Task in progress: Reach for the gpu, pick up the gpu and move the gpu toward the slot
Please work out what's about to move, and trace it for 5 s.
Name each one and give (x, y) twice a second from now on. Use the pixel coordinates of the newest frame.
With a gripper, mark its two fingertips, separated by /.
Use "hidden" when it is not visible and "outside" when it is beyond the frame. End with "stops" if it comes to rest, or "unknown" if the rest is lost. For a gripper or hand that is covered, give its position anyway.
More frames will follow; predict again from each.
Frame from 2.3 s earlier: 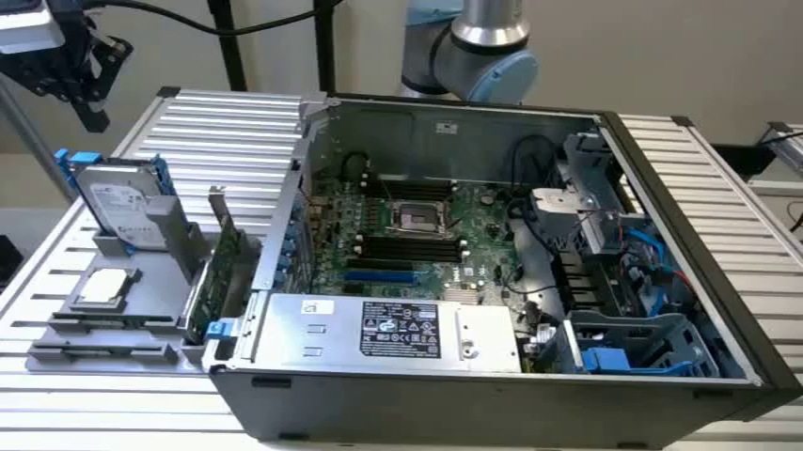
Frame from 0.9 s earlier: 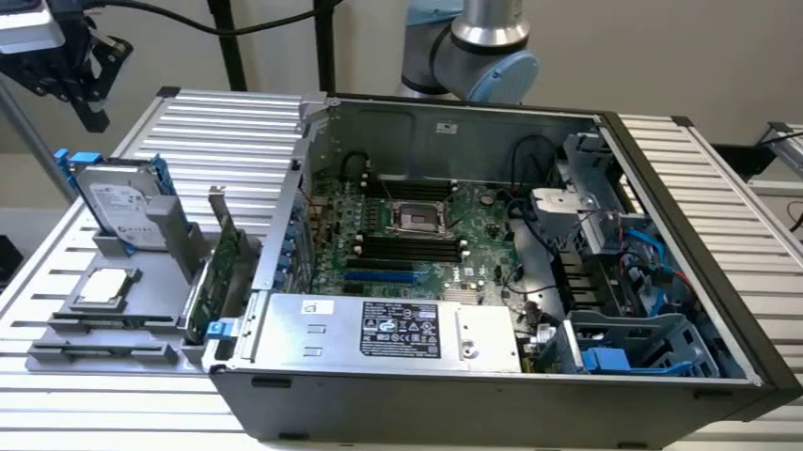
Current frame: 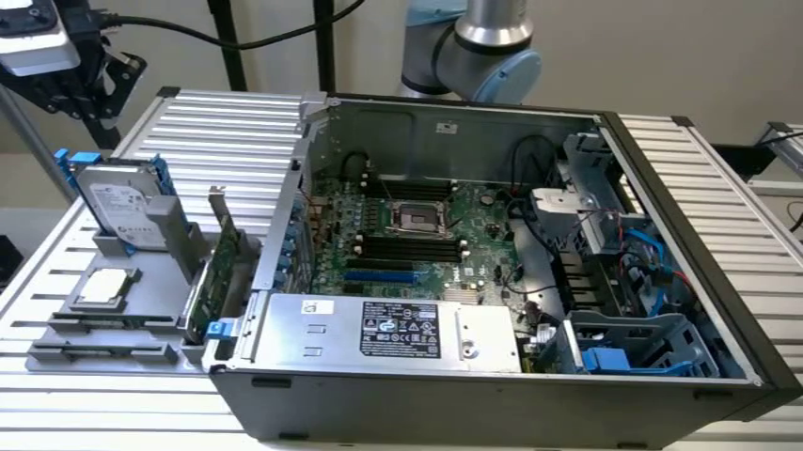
gripper: (110, 145)/(109, 145) (123, 156)/(122, 156) (135, 165)/(134, 165) (145, 175)/(145, 175) (154, 186)/(153, 186) (163, 196)/(162, 196) (173, 207)/(172, 207) (177, 210)/(177, 210) stops

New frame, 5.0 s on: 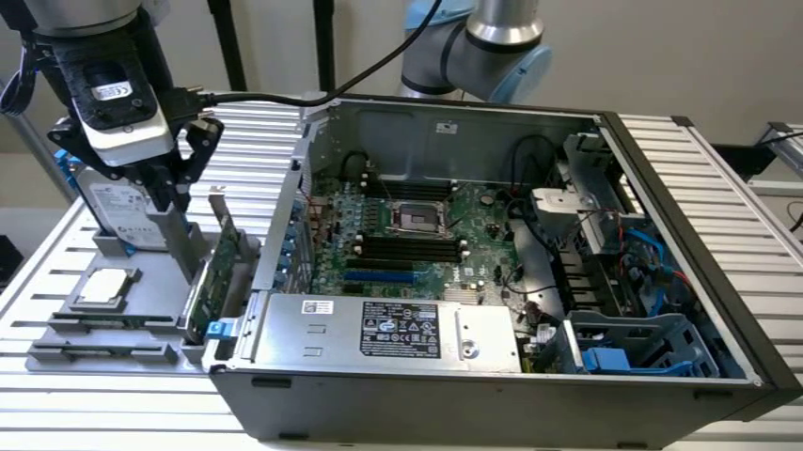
gripper: (182, 210)/(172, 210) (192, 211)/(163, 210) (194, 217)/(165, 217) (194, 223)/(166, 223) (194, 230)/(167, 229) (195, 235)/(168, 235) (198, 241)/(171, 241) (200, 247)/(174, 247) (203, 253)/(178, 253) (209, 258)/(184, 258) (212, 263)/(187, 263)

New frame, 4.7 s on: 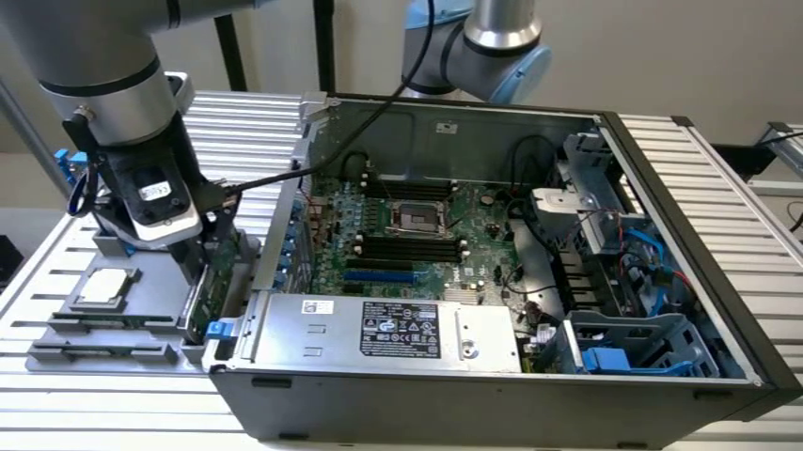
gripper: (211, 260)/(185, 260) (213, 265)/(188, 265) (215, 270)/(190, 270) (217, 275)/(193, 274) (218, 278)/(194, 278) (220, 278)/(196, 278) stops

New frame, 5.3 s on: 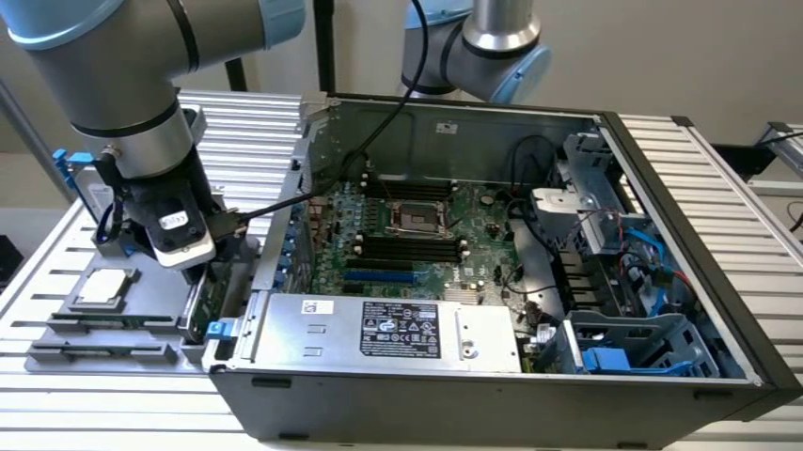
green graphics card: (211, 278) (210, 278) (209, 278) (206, 275) (201, 269) (196, 260) (191, 250) (186, 241) (188, 230) (199, 216) (210, 202)
gripper: (215, 278)/(201, 278) (215, 278)/(200, 278) (213, 277)/(199, 276) (211, 273)/(197, 273) (209, 268)/(194, 267) (205, 258)/(190, 258) (200, 246)/(184, 245) (194, 232)/(178, 231) (190, 216)/(173, 216) (194, 200)/(176, 200) (211, 184)/(192, 183)

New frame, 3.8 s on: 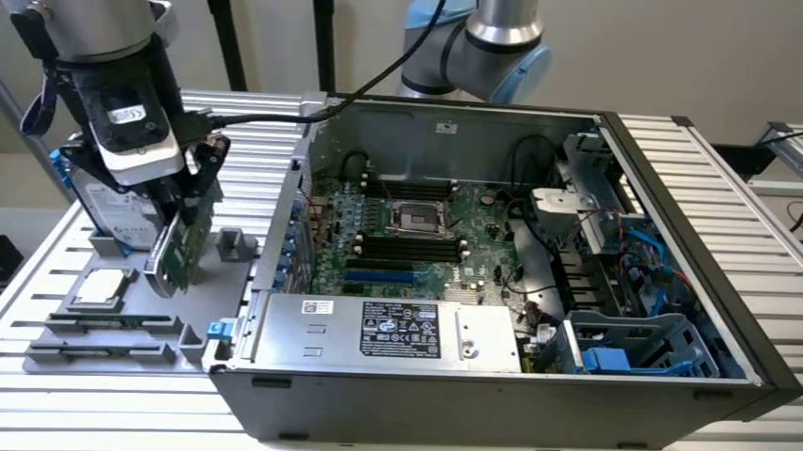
green graphics card: (183, 236) (194, 222) (205, 208) (217, 194) (232, 182) (252, 173) (279, 172) (305, 172) (332, 173) (360, 173) (388, 174)
gripper: (192, 223)/(175, 222) (190, 207)/(172, 206) (204, 190)/(186, 190) (222, 173)/(203, 172) (243, 155)/(223, 154) (268, 147)/(248, 146) (295, 147)/(275, 146) (322, 148)/(302, 147) (348, 149)/(329, 148) (374, 150)/(355, 148) (400, 152)/(381, 150)

